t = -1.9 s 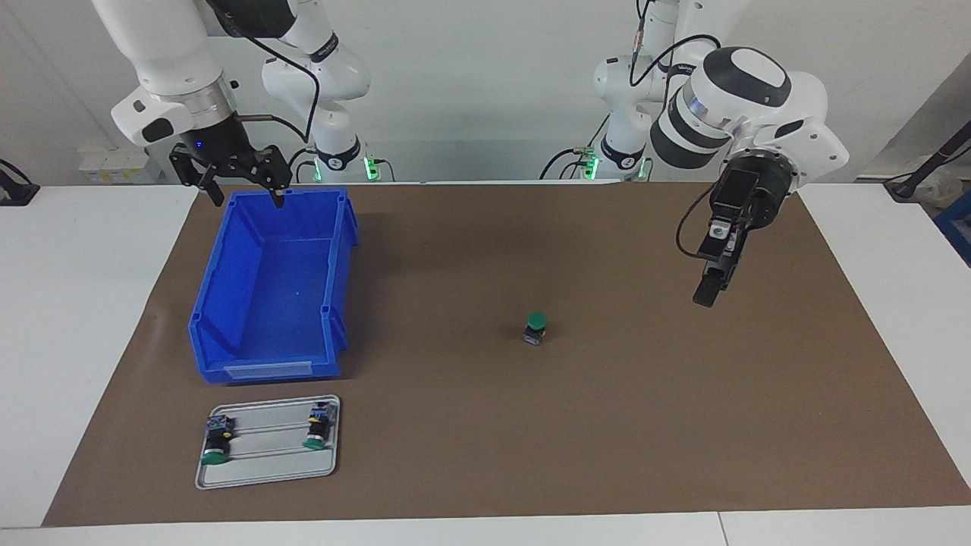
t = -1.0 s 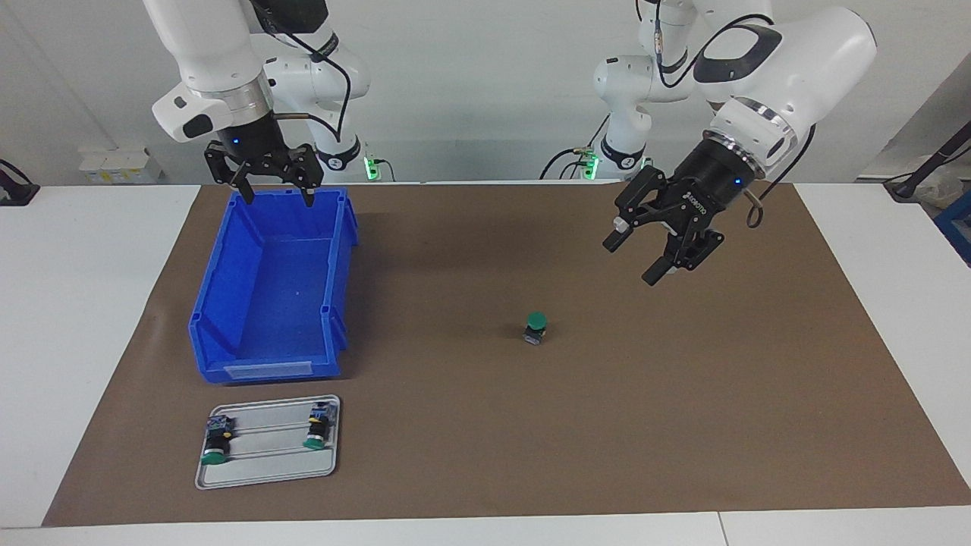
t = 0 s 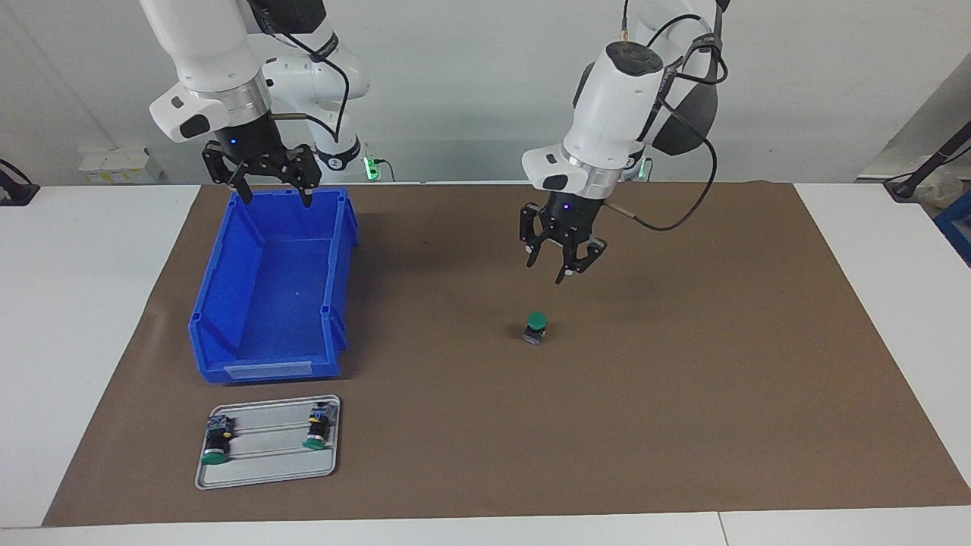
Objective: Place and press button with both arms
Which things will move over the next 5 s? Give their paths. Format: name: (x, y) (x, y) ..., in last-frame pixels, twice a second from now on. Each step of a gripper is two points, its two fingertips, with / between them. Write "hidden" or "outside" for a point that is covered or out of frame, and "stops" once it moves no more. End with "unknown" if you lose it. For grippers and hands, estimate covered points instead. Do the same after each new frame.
robot's left gripper: (533, 264)/(561, 280) (543, 293)/(543, 293) (537, 309)/(538, 309) (530, 317)/(530, 317) (531, 317)/(532, 317) (547, 305)/(552, 309) (626, 267)/(660, 281) (687, 234)/(746, 248) (682, 218)/(735, 231) (682, 207)/(733, 210) (706, 218)/(757, 218)
robot's right gripper: (251, 200)/(306, 203) (250, 200)/(305, 203) (250, 201)/(305, 203) (250, 200)/(305, 203) (251, 200)/(306, 204) (255, 200)/(310, 205) (313, 215)/(364, 222) (413, 261)/(460, 272) (485, 301)/(527, 314) (508, 318)/(548, 330) (515, 320)/(552, 331)

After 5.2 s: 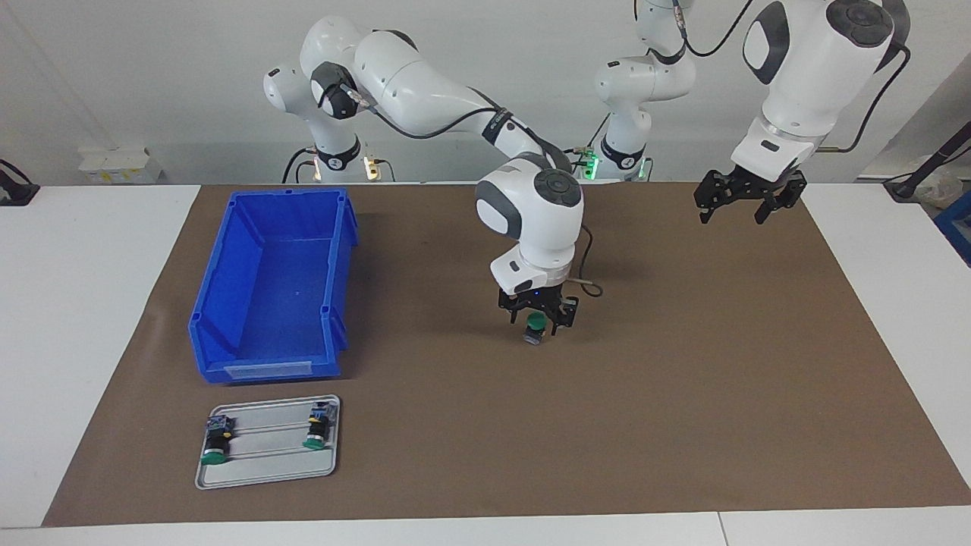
green push button: (536, 328) (536, 328) (533, 328) (508, 329) (437, 321) (340, 306) (263, 308) (269, 333) (278, 344) (284, 349) (288, 347)
robot's left gripper: (707, 218)/(759, 218) (708, 222)/(759, 221) (718, 219)/(772, 219) (732, 211)/(786, 211) (729, 212)/(783, 213) (716, 210)/(769, 211) (712, 208)/(764, 210) stops
robot's right gripper: (514, 321)/(551, 332) (517, 321)/(550, 330) (524, 325)/(541, 329) (513, 325)/(530, 330) (425, 318)/(444, 324) (330, 301)/(351, 304) (246, 306)/(268, 304) (260, 335)/(281, 332) (270, 349)/(289, 346) (275, 351)/(293, 349) (268, 349)/(298, 348)

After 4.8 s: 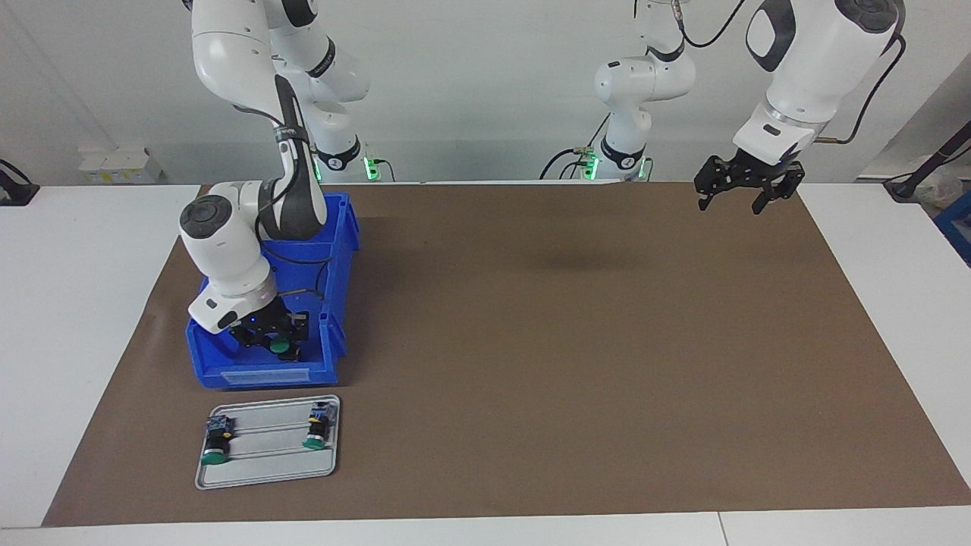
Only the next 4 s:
robot's right gripper: (276, 351)/(294, 349) (255, 337)/(300, 337) (229, 270)/(280, 275) (203, 226)/(258, 233) (209, 220)/(264, 227) (209, 218)/(264, 225) stops

